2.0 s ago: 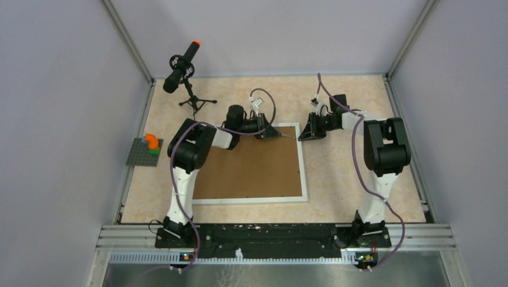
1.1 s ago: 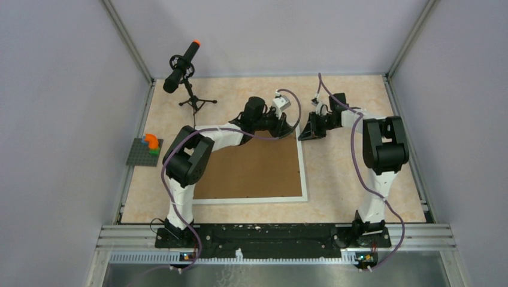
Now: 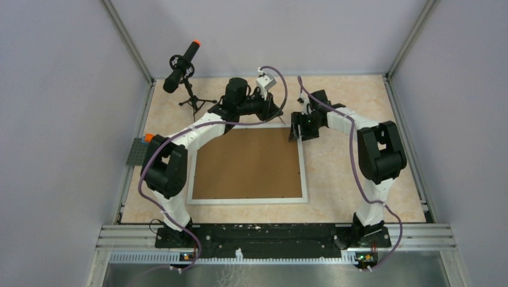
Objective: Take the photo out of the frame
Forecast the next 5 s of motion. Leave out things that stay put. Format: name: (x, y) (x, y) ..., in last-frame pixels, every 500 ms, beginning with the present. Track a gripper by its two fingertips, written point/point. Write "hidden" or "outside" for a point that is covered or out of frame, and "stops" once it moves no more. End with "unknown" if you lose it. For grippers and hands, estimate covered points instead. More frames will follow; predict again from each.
white picture frame with brown backing: (248, 162) (248, 162) (248, 162) (248, 162) (249, 159) (262, 146) (273, 136) stops
small thin screwdriver: (280, 118) (276, 123) (273, 127) (273, 127) (273, 129) (273, 131) (280, 126) (285, 122) (287, 120) (293, 120) (292, 124)
robot's left gripper: (282, 112)/(284, 113) (278, 119)/(280, 120) (275, 121)/(276, 122) (275, 122)/(276, 123) (275, 124)/(276, 125) (274, 125)/(275, 127) (280, 119)/(281, 120) (287, 113)/(288, 113) (288, 112)/(289, 113) (287, 118)/(291, 120) (288, 126)/(291, 125)
robot's right gripper: (291, 139)/(302, 139) (296, 140)/(300, 139) (299, 139)/(299, 139) (293, 136)/(301, 137) (297, 139)/(300, 140) (310, 128)/(310, 128) (315, 118)/(328, 118) (286, 130)/(294, 121) (286, 129)/(286, 128) (296, 128)/(296, 128) (295, 130)/(295, 129)

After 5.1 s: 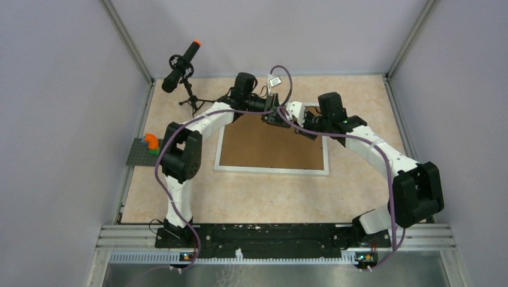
white picture frame with brown backing: (273, 136) (273, 136) (273, 136) (273, 136) (271, 136) (266, 138) (264, 139) stops
small thin screwdriver: (291, 125) (292, 125) (294, 130) (302, 144) (307, 148) (305, 147) (303, 147) stops
robot's left gripper: (289, 126)/(291, 125) (288, 127)/(288, 127) (290, 128)/(291, 129) (298, 142)/(298, 144) (302, 147)/(302, 149) (301, 146)/(301, 148) (299, 147)/(299, 148) (301, 145)/(302, 147) (298, 145)/(299, 147) stops
robot's right gripper: (295, 130)/(295, 130) (299, 136)/(305, 124) (324, 135)/(332, 135) (324, 136)/(330, 139) (320, 142)/(325, 143) (315, 141)/(318, 142) stops

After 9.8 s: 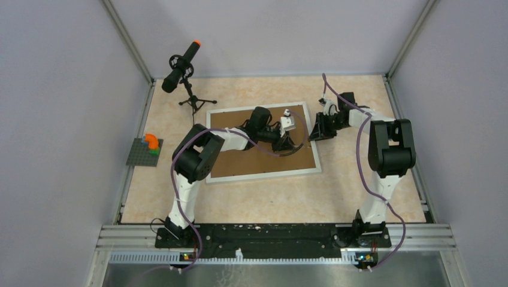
robot's left gripper: (295, 147)/(295, 149) (296, 147)/(296, 149) (295, 147)/(296, 148) (295, 147)/(295, 149) (293, 146)/(294, 147) (293, 146)/(294, 148) (296, 147)/(296, 149) (296, 147)/(296, 149) (298, 146)/(298, 148) (301, 145)/(301, 147) (327, 140)/(327, 142)

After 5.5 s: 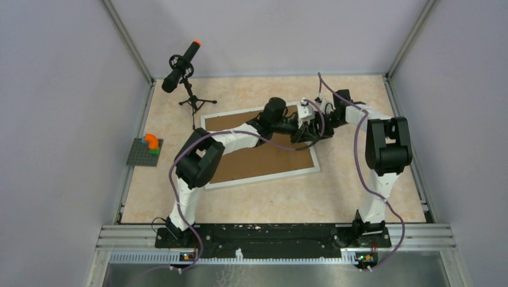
small thin screwdriver: (313, 140) (300, 133) (294, 136) (291, 138) (288, 138) (284, 139) (283, 140) (283, 140) (281, 139) (278, 137) (275, 135)
robot's left gripper: (317, 138)/(317, 139) (300, 128)/(300, 130) (295, 133)/(295, 134) (293, 132)/(294, 134) (291, 131)/(292, 133) (289, 131)/(289, 133) (288, 131)/(289, 132) (288, 131)/(289, 132) (287, 131)/(287, 133) (283, 129)/(283, 130) (278, 129)/(279, 131)
robot's right gripper: (306, 139)/(313, 140) (307, 151)/(316, 151) (307, 149)/(312, 149) (306, 146)/(309, 146) (308, 145)/(311, 145) (316, 135)/(320, 134) (319, 136)/(327, 135) (315, 134)/(320, 133) (318, 133)/(318, 133) (313, 135)/(313, 135) (309, 123)/(313, 120)

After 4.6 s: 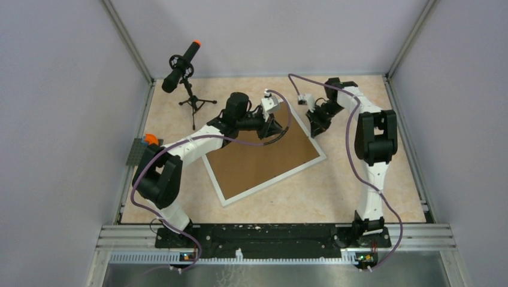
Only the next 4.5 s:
white picture frame with brown backing: (257, 148) (254, 149) (252, 150) (266, 141) (281, 133) (284, 132) (274, 148) (266, 161) stops
small thin screwdriver: (277, 136) (274, 135) (272, 134) (272, 134) (272, 133) (270, 131) (270, 131) (272, 129) (278, 124) (283, 119)
robot's left gripper: (282, 129)/(283, 130) (277, 129)/(278, 130) (277, 128)/(278, 130) (277, 128)/(278, 129) (276, 127)/(277, 128) (275, 124)/(276, 126) (274, 124)/(275, 126) (276, 123)/(277, 124) (286, 112)/(286, 113) (285, 108)/(287, 112)
robot's right gripper: (311, 137)/(312, 137) (311, 123)/(315, 120) (307, 149)/(317, 144) (317, 143)/(321, 141) (323, 110)/(338, 106) (322, 123)/(332, 124) (315, 129)/(317, 129) (301, 146)/(309, 147) (288, 129)/(295, 121) (282, 129)/(282, 128)

